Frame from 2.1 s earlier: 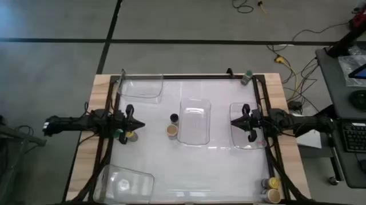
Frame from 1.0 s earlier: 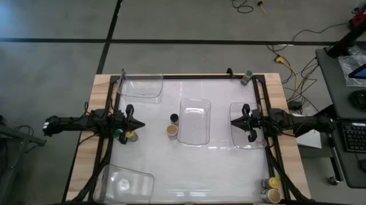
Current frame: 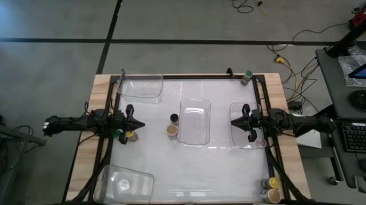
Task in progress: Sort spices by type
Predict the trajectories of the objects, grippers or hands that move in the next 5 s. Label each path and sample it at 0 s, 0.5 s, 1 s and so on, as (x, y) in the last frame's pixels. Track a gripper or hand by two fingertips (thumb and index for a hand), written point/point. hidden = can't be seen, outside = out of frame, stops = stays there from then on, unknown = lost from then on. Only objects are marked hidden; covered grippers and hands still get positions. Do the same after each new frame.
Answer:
robot's right gripper: (230, 125)/(229, 124) (230, 125)/(229, 124) (230, 125)/(229, 124) (230, 125)/(229, 124) (230, 125)/(229, 124) (230, 125)/(229, 124) (230, 123)/(230, 123) (235, 109)/(235, 109) (221, 95)/(224, 92) (223, 80)/(232, 75) (234, 71)/(245, 74)

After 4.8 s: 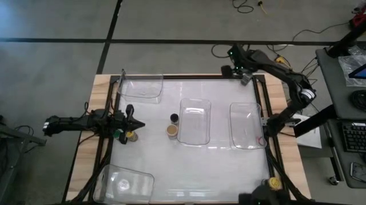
green-lidded spice jar: (246, 78) (246, 78) (246, 78) (246, 78) (246, 78) (247, 79) (239, 83) (230, 87) (220, 91) (216, 103) (236, 118)
human hand: outside (262, 202)/(254, 199) (260, 200)/(252, 190) (260, 199)/(252, 189) (259, 198)/(253, 188) (259, 201)/(253, 191) outside outside outside outside outside
robot's right gripper: (229, 72)/(240, 71) (241, 70)/(252, 74) (242, 69)/(252, 75) (244, 72)/(253, 77) (245, 72)/(252, 77) (246, 73)/(251, 76) (243, 70)/(250, 73) (228, 75)/(235, 76) (218, 90)/(225, 89) (218, 101)/(224, 98) (236, 116)/(243, 113)

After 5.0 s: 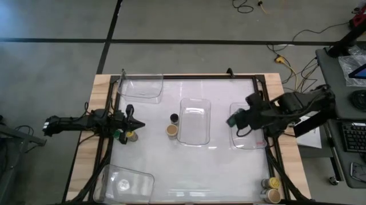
robot's right gripper: (236, 116)/(243, 113) (239, 124)/(246, 123) (242, 118)/(250, 118) (240, 113)/(248, 114) (237, 109)/(244, 109) (233, 110)/(240, 110) (232, 110)/(240, 111) (231, 110)/(240, 111) (231, 110)/(241, 111) (230, 108)/(243, 107) (218, 104)/(230, 99)

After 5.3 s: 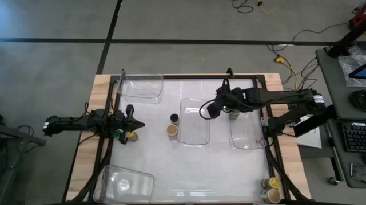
robot's right gripper: (209, 105)/(219, 98) (199, 109)/(208, 99) (179, 121)/(185, 108) (169, 136)/(170, 121) (168, 136)/(169, 122) (170, 137)/(170, 123) (171, 138)/(171, 126) (169, 137)/(169, 127) (172, 129)/(175, 119) (187, 132)/(190, 122) (185, 136)/(188, 127)

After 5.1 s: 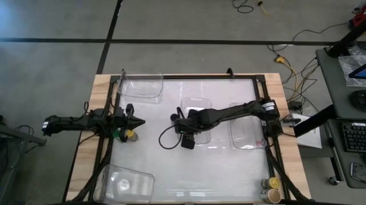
robot's left gripper: (145, 123)/(145, 123) (145, 123)/(145, 123) (145, 123)/(145, 123) (145, 123)/(145, 123) (145, 123)/(145, 123) (145, 123)/(145, 123) (144, 122)/(144, 122) (143, 118)/(143, 118) (154, 115)/(154, 115) (164, 108)/(164, 116) (173, 111)/(171, 119)
robot's right gripper: (184, 136)/(186, 127) (183, 137)/(186, 127) (182, 137)/(185, 127) (181, 138)/(185, 126) (176, 130)/(180, 118) (171, 116)/(175, 105) (170, 119)/(174, 108) (171, 118)/(174, 107) (174, 115)/(178, 103) (180, 125)/(186, 112) (189, 132)/(196, 120)

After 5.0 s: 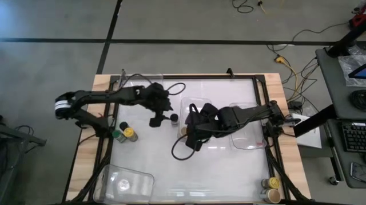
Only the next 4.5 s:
black-lidded spice jar: (174, 120) (174, 120) (174, 120) (173, 120) (170, 120) (167, 121) (162, 110) (158, 99) (153, 89) (154, 90)
robot's left gripper: (173, 111)/(171, 119) (174, 110)/(171, 120) (176, 111)/(172, 121) (178, 114)/(174, 123) (178, 114)/(175, 121) (170, 115)/(168, 121) (156, 97)/(156, 104) (148, 80)/(148, 86) (154, 83)/(154, 89) (155, 85)/(155, 91)

